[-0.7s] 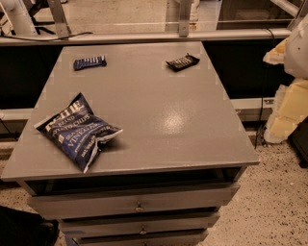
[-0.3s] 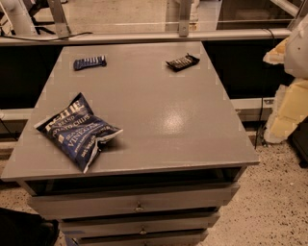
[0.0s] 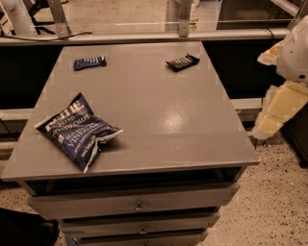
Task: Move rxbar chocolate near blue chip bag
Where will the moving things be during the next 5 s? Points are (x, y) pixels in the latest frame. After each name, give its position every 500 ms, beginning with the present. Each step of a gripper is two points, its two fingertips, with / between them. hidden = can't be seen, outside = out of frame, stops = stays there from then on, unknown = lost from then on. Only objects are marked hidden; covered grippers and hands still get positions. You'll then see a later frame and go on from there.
black chocolate rxbar: (183, 62) (183, 62) (183, 62) (183, 62) (183, 62) (183, 62) (183, 62) (180, 61) (177, 59) (176, 58) (174, 60)
white robot gripper with yellow fingers: (257, 135)/(259, 59) (224, 117)/(238, 58) (204, 101)/(223, 56) (190, 86)/(212, 54) (182, 79)/(206, 53) (178, 74)/(203, 51) (177, 72)/(199, 51) (179, 67)/(192, 54) (182, 57)/(185, 51) (183, 51)/(183, 47) (181, 52)/(181, 48)

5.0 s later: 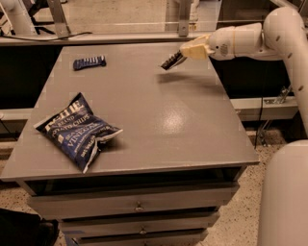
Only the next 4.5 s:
black chocolate rxbar: (174, 60) (168, 71) (158, 90) (144, 113) (135, 128) (130, 137) (127, 143) stops
white robot gripper with yellow fingers: (181, 52)/(181, 48) (177, 61)/(177, 57) (167, 79)/(167, 73) (152, 101)/(151, 95) (143, 115)/(142, 108) (138, 123)/(137, 116) (136, 137)/(136, 113) (144, 149)/(143, 101) (157, 144)/(157, 89) (174, 127)/(177, 73)

